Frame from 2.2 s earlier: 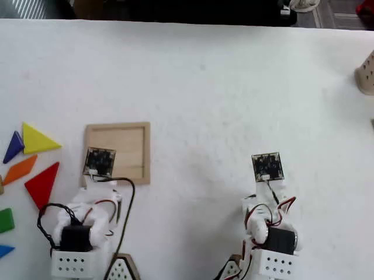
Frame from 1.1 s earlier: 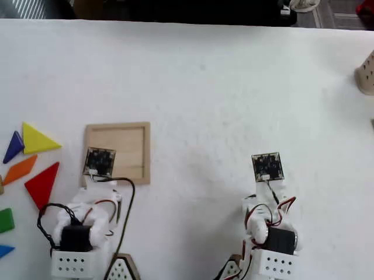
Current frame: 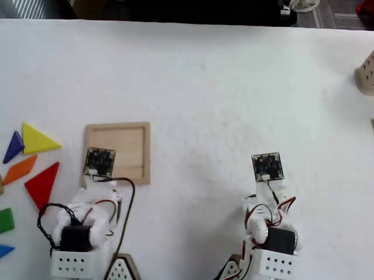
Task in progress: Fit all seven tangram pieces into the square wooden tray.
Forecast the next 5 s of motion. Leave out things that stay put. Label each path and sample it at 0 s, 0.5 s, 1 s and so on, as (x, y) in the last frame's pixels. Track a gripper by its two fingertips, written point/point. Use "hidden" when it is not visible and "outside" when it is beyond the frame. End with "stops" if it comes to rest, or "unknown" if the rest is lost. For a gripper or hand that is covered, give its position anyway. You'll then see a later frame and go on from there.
left gripper: (93, 189)/(99, 190) (93, 189)/(99, 190) (93, 189)/(99, 190) (94, 189)/(100, 190) (84, 188)/(90, 188) (55, 181)/(62, 180) (27, 166)/(34, 164) (13, 152)/(21, 151) (11, 151)/(22, 151) (8, 152)/(23, 155) (5, 155)/(25, 161)

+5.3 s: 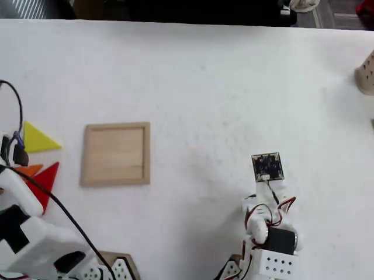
left gripper: (4, 156)/(26, 164) (4, 154)/(24, 160) (5, 152)/(21, 156) (6, 149)/(19, 152) (7, 147)/(20, 149) (8, 145)/(22, 147) (6, 145)/(21, 145) (2, 146)/(19, 144) (1, 147)/(15, 142) (0, 147)/(9, 140) (0, 148)/(17, 137)

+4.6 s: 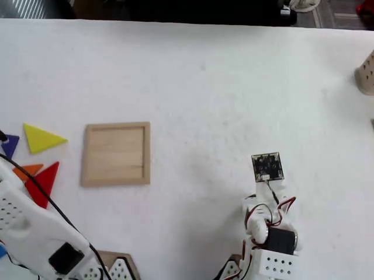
left gripper: (0, 147)/(8, 139) (0, 149)/(19, 136) (0, 149)/(26, 135) (0, 150)/(28, 138) (0, 150)/(30, 141) (0, 150)/(30, 141) (0, 150)/(29, 139) (0, 150)/(24, 141) (0, 150)/(19, 143) (0, 150)/(16, 145) (0, 150)/(14, 144)

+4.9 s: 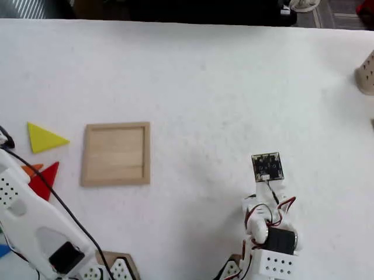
dark purple triangle piece: (4, 143) (4, 144) (4, 144) (3, 144) (3, 144) (1, 143) hidden hidden (80, 111) stops
left gripper: (0, 150)/(13, 146) (0, 150)/(15, 135) (0, 152)/(23, 136) (0, 151)/(18, 139) (0, 150)/(14, 142) (0, 149)/(9, 140) (0, 143)/(5, 135) (14, 142)/(27, 136) (37, 145)/(65, 140) (51, 135)/(83, 128) (61, 124)/(92, 114)

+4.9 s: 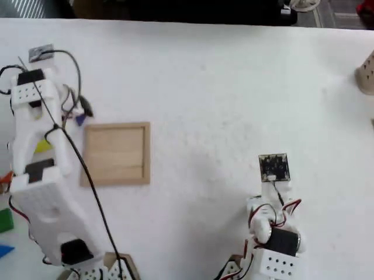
dark purple triangle piece: (80, 111) (80, 111) (80, 111) (80, 111) (77, 111) (74, 111) hidden (70, 103) (71, 108) (72, 115) (75, 123)
left gripper: (61, 125)/(92, 116) (61, 121)/(91, 107) (64, 120)/(92, 106) (65, 120)/(94, 107) (65, 119)/(86, 110) (65, 119)/(80, 112) (57, 107)/(65, 103) (55, 104)/(60, 98) (56, 108)/(75, 95) (60, 114)/(86, 97) (65, 122)/(87, 110)

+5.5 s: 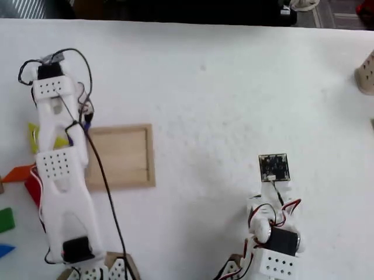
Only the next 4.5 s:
dark purple triangle piece: (77, 131) (77, 137) (77, 141) (77, 141) (79, 142) (81, 144) (84, 147) (92, 149) (110, 153) (125, 161)
square wooden tray: (120, 157) (123, 159) (124, 161) (124, 161) (125, 161) (128, 163) (131, 165) stops
left gripper: (71, 131)/(88, 123) (67, 135)/(94, 128) (64, 135)/(102, 133) (65, 136)/(88, 146) (69, 138)/(88, 147) (73, 137)/(88, 145) (77, 137)/(89, 142) (87, 138)/(97, 142) (105, 143)/(115, 147) (119, 150)/(134, 156)

